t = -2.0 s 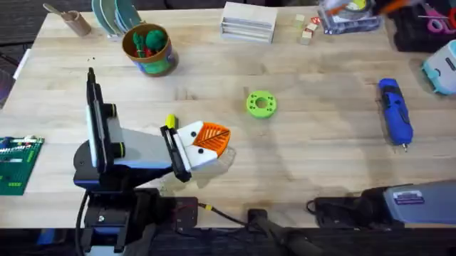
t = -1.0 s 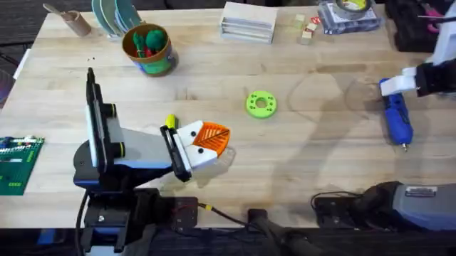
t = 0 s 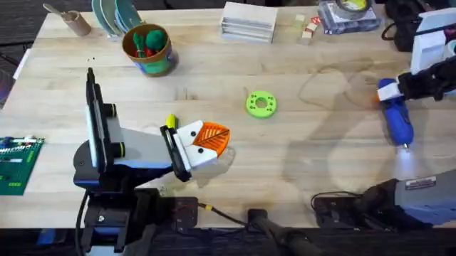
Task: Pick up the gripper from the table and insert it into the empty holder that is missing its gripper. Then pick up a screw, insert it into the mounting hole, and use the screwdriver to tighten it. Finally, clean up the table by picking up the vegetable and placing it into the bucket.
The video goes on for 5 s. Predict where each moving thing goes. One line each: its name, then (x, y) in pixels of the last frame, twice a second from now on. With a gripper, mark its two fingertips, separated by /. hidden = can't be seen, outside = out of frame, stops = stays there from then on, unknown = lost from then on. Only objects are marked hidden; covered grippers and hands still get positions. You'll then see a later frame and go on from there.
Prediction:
blue electric screwdriver: (396, 114) (393, 114) (411, 44) (372, 23) (249, 40) (220, 54) (191, 69) (177, 75) stops
left gripper: (229, 129)/(230, 132) (229, 129)/(230, 132) (229, 129)/(230, 132) (229, 129)/(230, 132) (229, 129)/(230, 132) (229, 129)/(230, 132) (229, 129)/(230, 132) (229, 129)/(230, 132) (229, 129)/(230, 132) (229, 129)/(230, 132) (225, 122)/(235, 141)
right gripper: (378, 102)/(401, 99) (378, 100)/(400, 98) (404, 37)/(427, 39) outside (237, 20)/(262, 7) (204, 43)/(227, 21) (170, 66)/(191, 35) (155, 76)/(174, 41) (154, 75)/(175, 39) stops

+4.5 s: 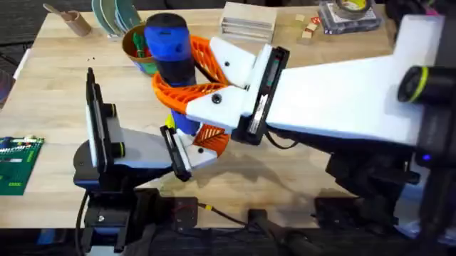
blue electric screwdriver: (177, 74) (178, 73) (179, 73) (180, 72) (182, 71) (182, 70) (179, 72) (176, 72) (182, 62) (197, 35) (249, 15)
left gripper: (229, 129)/(230, 132) (225, 122)/(235, 141) (221, 114)/(239, 150) (223, 118)/(237, 145) (226, 124)/(233, 138) (229, 129)/(230, 132) stops
right gripper: (154, 75)/(175, 39) (156, 75)/(177, 38) (157, 75)/(179, 38) (159, 73)/(180, 37) (160, 72)/(181, 35) (161, 71)/(181, 35) (157, 72)/(177, 36) (153, 72)/(174, 37) (158, 56)/(181, 29) (174, 14)/(202, 5) (229, 23)/(245, 3)

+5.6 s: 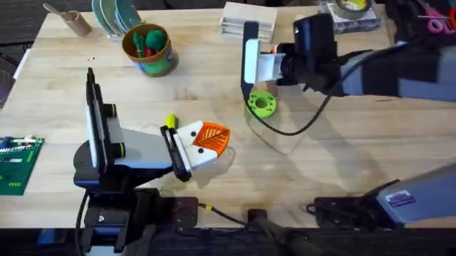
yellow toy corn: (170, 129) (170, 129) (170, 129) (170, 129) (170, 129) hidden (170, 129) (170, 129) (170, 129) (169, 125) (165, 104)
left gripper: (229, 129)/(230, 132) (229, 129)/(230, 132) (221, 114)/(239, 150) (219, 112)/(237, 145) (188, 99)/(220, 125) (112, 93)/(167, 95) (118, 92)/(170, 93) (140, 119)/(185, 120) (154, 129)/(186, 130) (161, 124)/(177, 124) (157, 101)/(173, 102)
right gripper: (267, 72)/(271, 49) (266, 82)/(270, 36) (263, 63)/(280, 26) (266, 11)/(293, 0) (259, 0)/(292, 0) stops

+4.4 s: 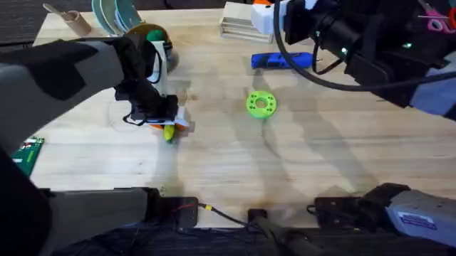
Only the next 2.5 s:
yellow toy corn: (170, 129) (166, 108) (162, 87) (140, 27) (139, 41) (137, 49)
left gripper: (162, 128)/(178, 128) (157, 106)/(174, 107) (153, 83)/(170, 85) (131, 22)/(149, 23) (125, 32)/(150, 31) (102, 23)/(153, 18)

